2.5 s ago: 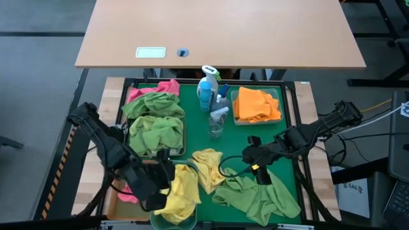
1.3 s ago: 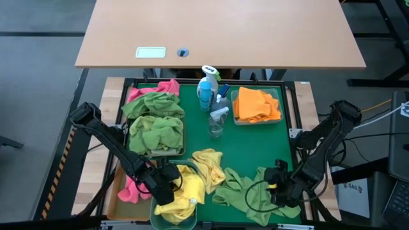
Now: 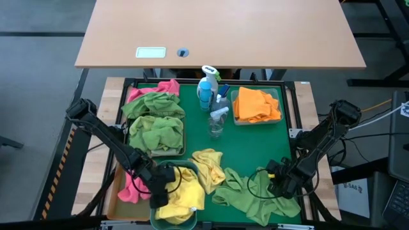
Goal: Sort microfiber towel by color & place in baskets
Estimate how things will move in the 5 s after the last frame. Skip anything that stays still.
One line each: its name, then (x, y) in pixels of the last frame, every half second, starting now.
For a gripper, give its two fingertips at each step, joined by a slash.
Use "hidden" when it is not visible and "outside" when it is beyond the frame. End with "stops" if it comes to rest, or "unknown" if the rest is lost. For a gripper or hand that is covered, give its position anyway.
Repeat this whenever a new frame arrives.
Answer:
green towel: (269, 197) (269, 197) (265, 187) (258, 171) (245, 169) (235, 164) (231, 164) (230, 165) (222, 161) (190, 139) (166, 128)
robot's left gripper: (168, 194)/(169, 200) (159, 205)/(159, 211) (176, 194)/(175, 200) (192, 158)/(193, 166) (215, 152)/(215, 160) (224, 150)/(225, 158) (226, 148)/(227, 156) (228, 150)/(228, 157) (223, 150)/(223, 151) (190, 128)/(190, 128) (159, 118)/(160, 118)
robot's right gripper: (270, 180)/(272, 177) (271, 179)/(271, 179) (270, 181)/(270, 181) (264, 171)/(264, 171) (253, 157)/(253, 157) (236, 152)/(236, 152) (227, 152)/(227, 152) (224, 155)/(224, 154) (225, 161)/(224, 151) (230, 164)/(228, 152) (235, 165)/(233, 153)

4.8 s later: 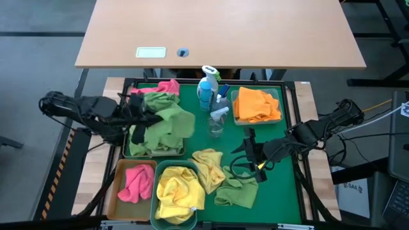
green towel: (171, 126) (160, 132) (160, 134) stops
robot's left gripper: (168, 116)/(168, 117) (159, 128)/(159, 129) (155, 139)/(156, 140) (157, 139)/(160, 143) (161, 134)/(164, 139) (162, 135)/(164, 139) (151, 141)/(154, 144) (159, 128)/(159, 132) (154, 92)/(159, 94) (160, 96)/(163, 101) (161, 98)/(164, 103)

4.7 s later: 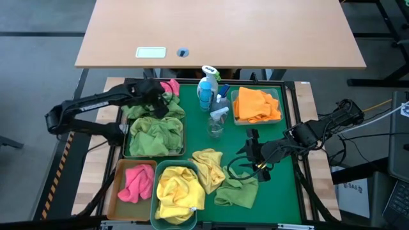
green towel: (162, 106) (163, 107) (163, 107) (165, 103) (178, 89) (169, 106) (160, 128) (160, 134) stops
robot's left gripper: (160, 96)/(164, 101) (161, 99)/(163, 104) (162, 101)/(162, 102) (166, 90)/(166, 90) (168, 74)/(168, 74) (158, 77)/(158, 77) (153, 108)/(153, 108) (164, 136)/(164, 136) (162, 142)/(163, 143) (165, 140)/(167, 143) (166, 133)/(168, 138)
robot's right gripper: (239, 165)/(237, 154) (239, 165)/(237, 154) (247, 168)/(244, 157) (248, 178)/(245, 168) stops

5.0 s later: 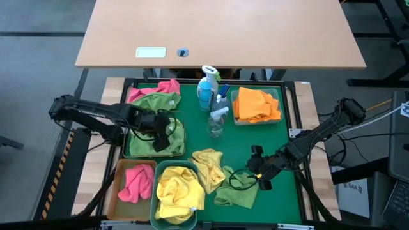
green towel: (151, 105) (151, 105) (151, 105) (151, 105) (151, 105) (151, 105) (151, 105) (151, 105) (155, 96) (158, 87) (160, 78)
robot's left gripper: (166, 132)/(168, 137) (172, 116)/(175, 121) (165, 89)/(170, 93) (152, 89)/(157, 92) (143, 98)/(148, 101) (147, 97)/(151, 100) (147, 100)/(152, 102) (149, 105)/(151, 106) (154, 100)/(154, 100) (158, 84)/(158, 84) (154, 68)/(154, 68)

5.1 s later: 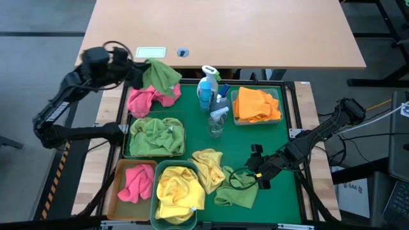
green towel: (160, 77) (151, 98) (144, 129) (146, 132) (148, 135) stops
robot's left gripper: (151, 65)/(151, 65) (142, 82)/(142, 82) (140, 112)/(140, 112) (149, 130)/(149, 130) (147, 135)/(148, 136) (146, 135)/(148, 137) (147, 134)/(150, 136) (152, 123)/(154, 125) (160, 91)/(163, 94) (171, 78)/(175, 79) (162, 87)/(165, 89)

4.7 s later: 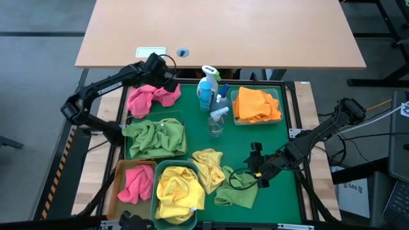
pink towel: (164, 92) (164, 92) (164, 92) (164, 92) (165, 92) (164, 91) (161, 87) (147, 87) (133, 117) (130, 127) (143, 134)
robot's left gripper: (170, 84)/(173, 85) (159, 87)/(163, 89) (158, 90)/(162, 91) (158, 91)/(161, 94) (160, 94)/(163, 96) (162, 94)/(162, 94) (160, 84)/(160, 84) (135, 66)/(135, 66) (121, 97)/(121, 97) (117, 117)/(117, 117) (142, 116)/(142, 116)

